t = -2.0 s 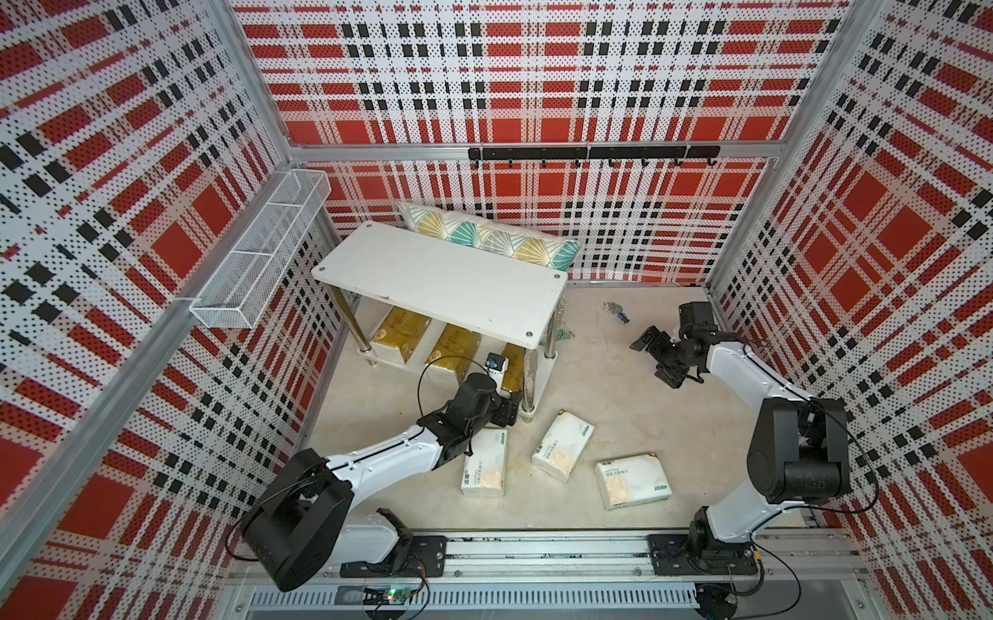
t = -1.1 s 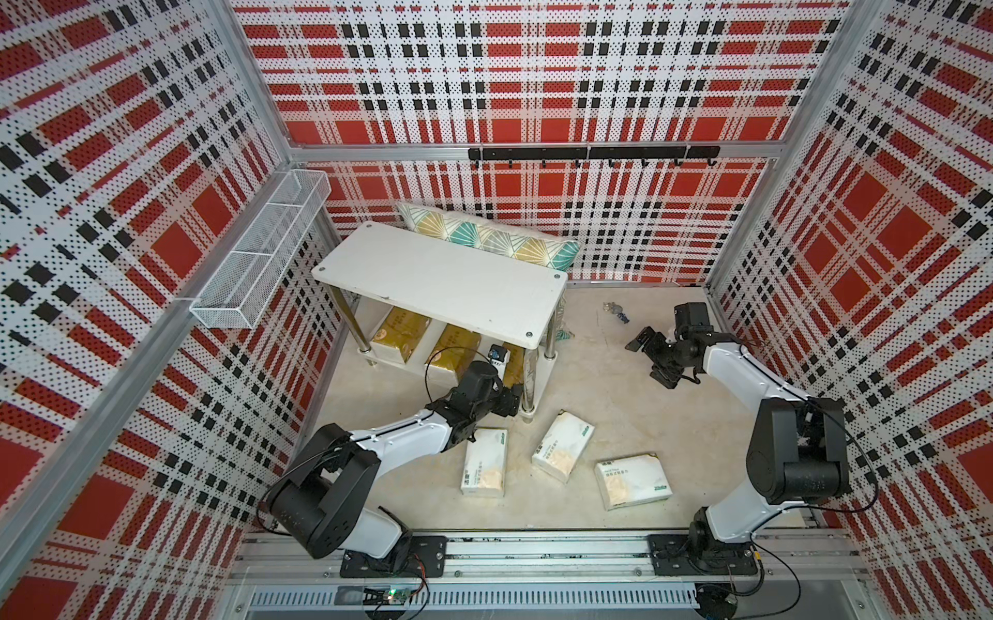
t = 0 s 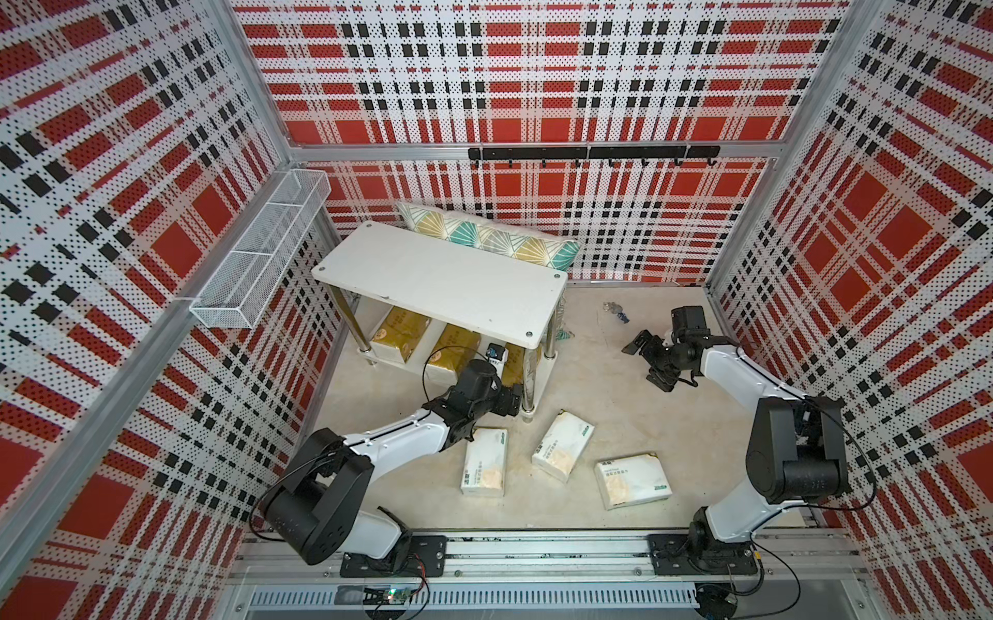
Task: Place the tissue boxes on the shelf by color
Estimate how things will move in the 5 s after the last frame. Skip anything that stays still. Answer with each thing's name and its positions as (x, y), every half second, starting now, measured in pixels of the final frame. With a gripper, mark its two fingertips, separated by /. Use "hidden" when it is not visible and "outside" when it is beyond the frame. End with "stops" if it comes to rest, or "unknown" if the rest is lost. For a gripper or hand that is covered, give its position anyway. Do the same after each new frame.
robot's left gripper: (491, 379)/(523, 389) (489, 378)/(523, 388) (488, 374)/(523, 384) (482, 371)/(519, 381) (466, 373)/(505, 378) (462, 399)/(502, 397) (466, 427)/(508, 428) (466, 446)/(508, 448) (463, 452)/(505, 454) (462, 464)/(504, 466) (461, 470)/(503, 474)

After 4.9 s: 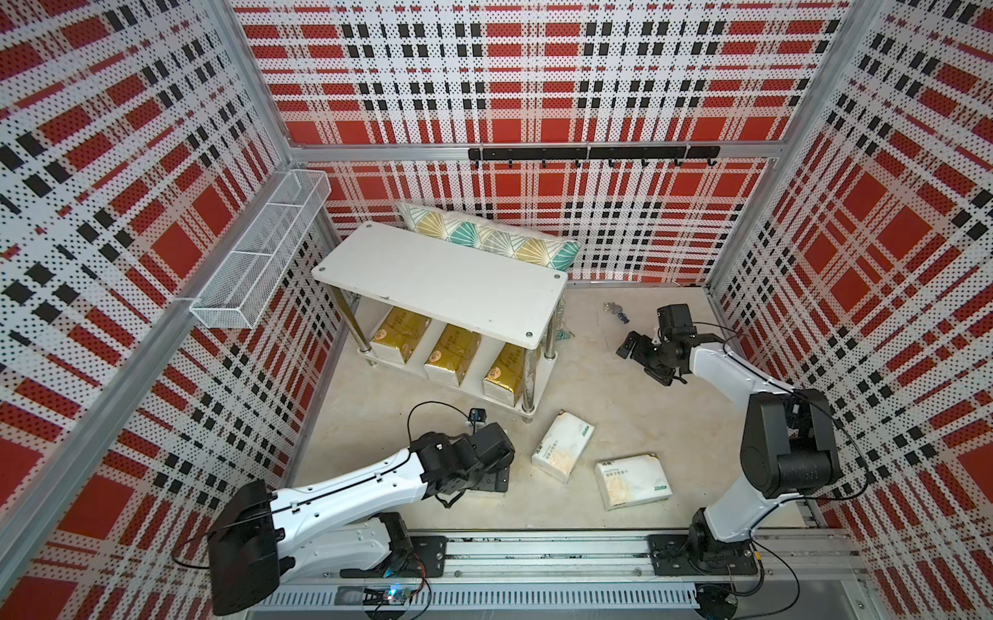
white tissue pack: (484, 462) (484, 462) (484, 462) (486, 459) (481, 436) (460, 398) (427, 362) (401, 313) (397, 262) (378, 241) (373, 238)
robot's left gripper: (461, 469)/(503, 473) (460, 474)/(502, 479) (466, 473)/(505, 477) (470, 474)/(502, 477) (467, 455)/(501, 455) (439, 424)/(475, 417) (413, 408)/(445, 394) (390, 346)/(426, 331) (375, 273)/(415, 270) (344, 260)/(384, 259) (349, 249)/(387, 252)
robot's right gripper: (617, 352)/(647, 372) (614, 352)/(643, 372) (613, 352)/(641, 372) (612, 352)/(641, 372) (613, 349)/(641, 369) (613, 345)/(641, 366) (613, 345)/(641, 365) (612, 345)/(640, 366) (609, 350)/(637, 370) (602, 362)/(630, 382) (598, 356)/(627, 375)

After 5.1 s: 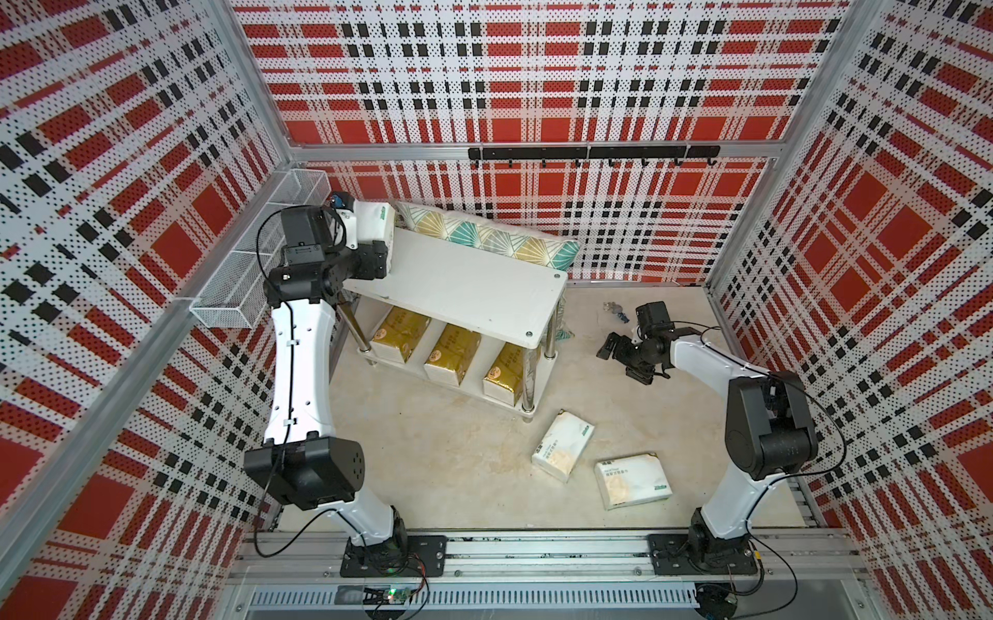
white tissue pack: (372, 237) (374, 246) (358, 253) (365, 254) stops
robot's left gripper: (348, 248)/(387, 252) (347, 259)/(391, 263) (332, 268)/(373, 273) (344, 265)/(383, 273) (341, 263)/(383, 270) (332, 252)/(377, 259) (317, 238)/(367, 243) (419, 269)/(466, 282) (511, 367)/(551, 389) (543, 431)/(584, 454) (529, 455)/(569, 475)

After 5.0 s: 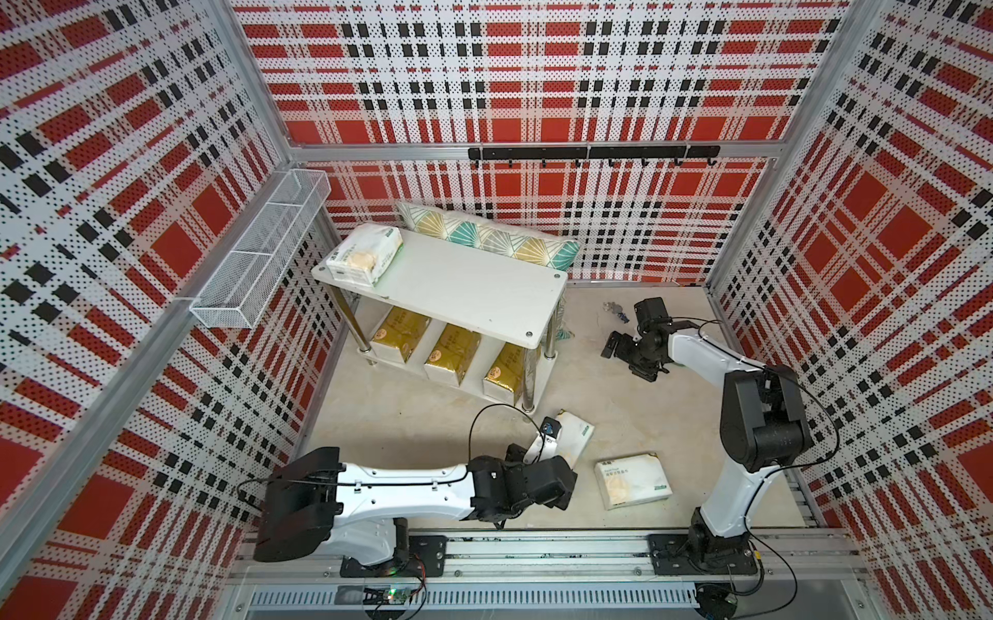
white tissue pack: (563, 445) (563, 445) (563, 444) (563, 443) (578, 436) (603, 418) (614, 377) (590, 321) (515, 263) (444, 251) (420, 252)
robot's left gripper: (530, 455)/(570, 474) (530, 453)/(568, 473) (537, 446)/(574, 467) (537, 447)/(572, 468) (552, 444)/(582, 465) (572, 427)/(606, 450) (585, 388)/(622, 412) (558, 337)/(598, 356) (488, 278)/(529, 287) (413, 269)/(455, 274) (387, 272)/(426, 278)

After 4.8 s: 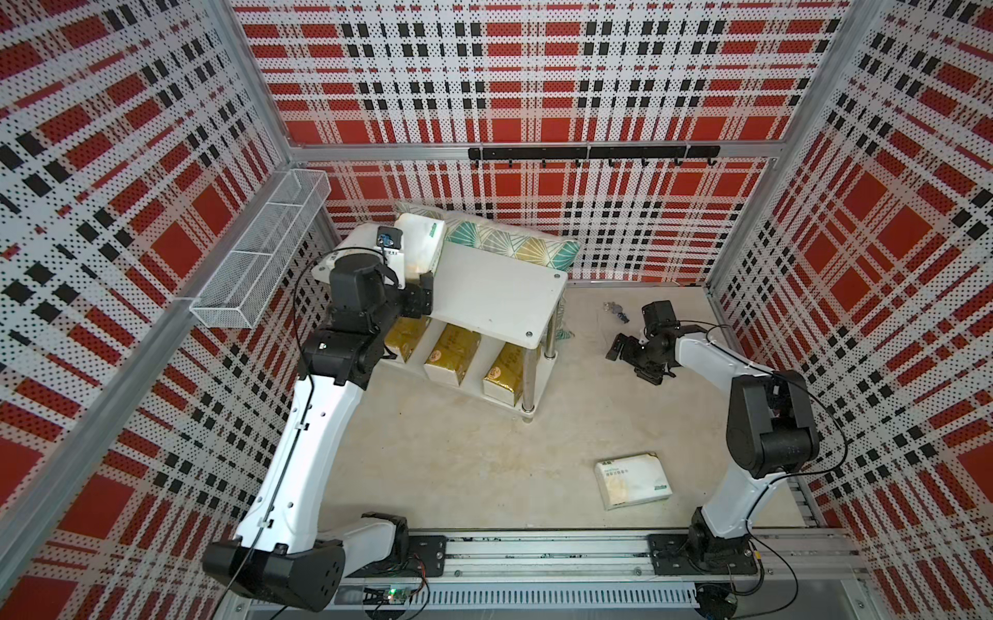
robot's left gripper: (391, 271)/(431, 277) (396, 272)/(433, 279) (406, 273)/(443, 279) (405, 271)/(450, 279) (404, 270)/(449, 279) (398, 259)/(445, 269) (397, 245)/(448, 255) (489, 278)/(539, 300) (583, 370)/(621, 413) (598, 429)/(624, 474) (599, 454)/(620, 497)

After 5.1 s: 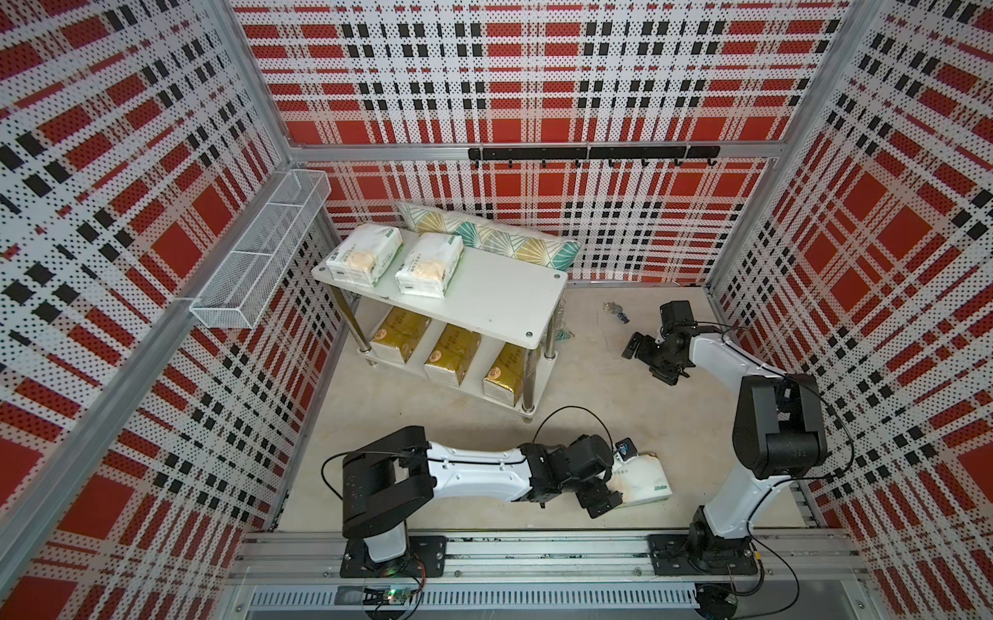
white tissue pack: (633, 481) (633, 481) (633, 481) (633, 480) (634, 472) (642, 440) (645, 390) (618, 320) (540, 264) (527, 263) (522, 268)
robot's left gripper: (598, 455)/(619, 498) (601, 458)/(622, 501) (606, 464)/(625, 507) (604, 463)/(624, 506) (606, 467)/(622, 502) (607, 445)/(626, 479) (613, 386)/(642, 417) (585, 325)/(623, 349) (505, 280)/(547, 295) (497, 280)/(536, 292) (488, 285)/(525, 296)

